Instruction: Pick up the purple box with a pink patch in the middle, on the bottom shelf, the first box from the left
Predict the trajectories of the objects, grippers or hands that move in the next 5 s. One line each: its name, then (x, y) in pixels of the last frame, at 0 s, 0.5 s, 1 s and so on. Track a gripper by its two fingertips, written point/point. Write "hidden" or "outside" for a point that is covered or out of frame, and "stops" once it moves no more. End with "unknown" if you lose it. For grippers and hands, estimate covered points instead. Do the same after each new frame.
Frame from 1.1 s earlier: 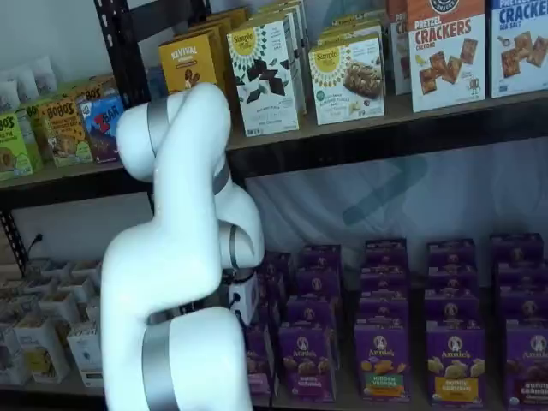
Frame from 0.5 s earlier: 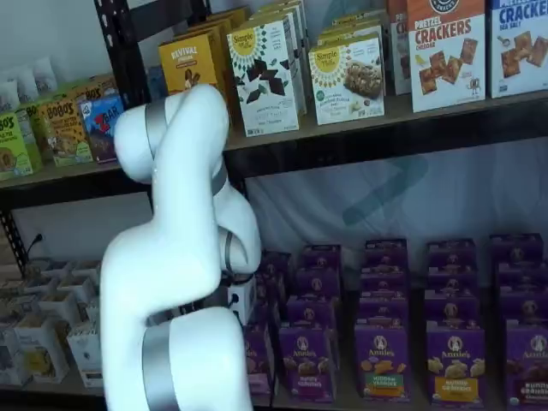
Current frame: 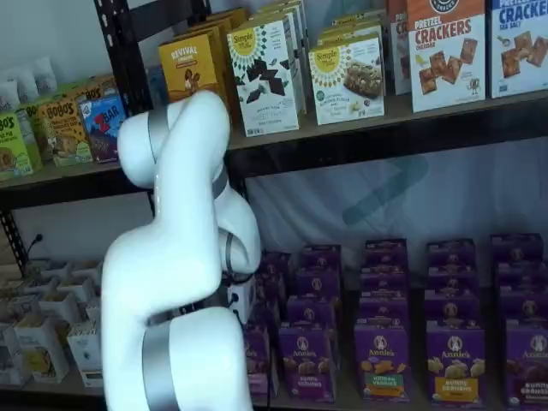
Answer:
gripper: (241, 345)/(251, 319) (243, 344)/(252, 318) (246, 343)/(255, 318) (249, 351)/(257, 326) (252, 353)/(261, 328) (255, 351)/(261, 332) (255, 352)/(261, 333) (256, 350)/(260, 336) (254, 350)/(259, 338) (254, 350)/(257, 340) (253, 352)/(257, 342)

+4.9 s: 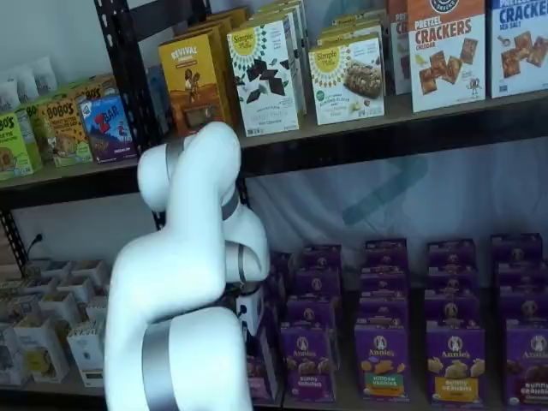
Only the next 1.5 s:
purple box with pink patch: (246, 363) (244, 370) (243, 375) (242, 379)

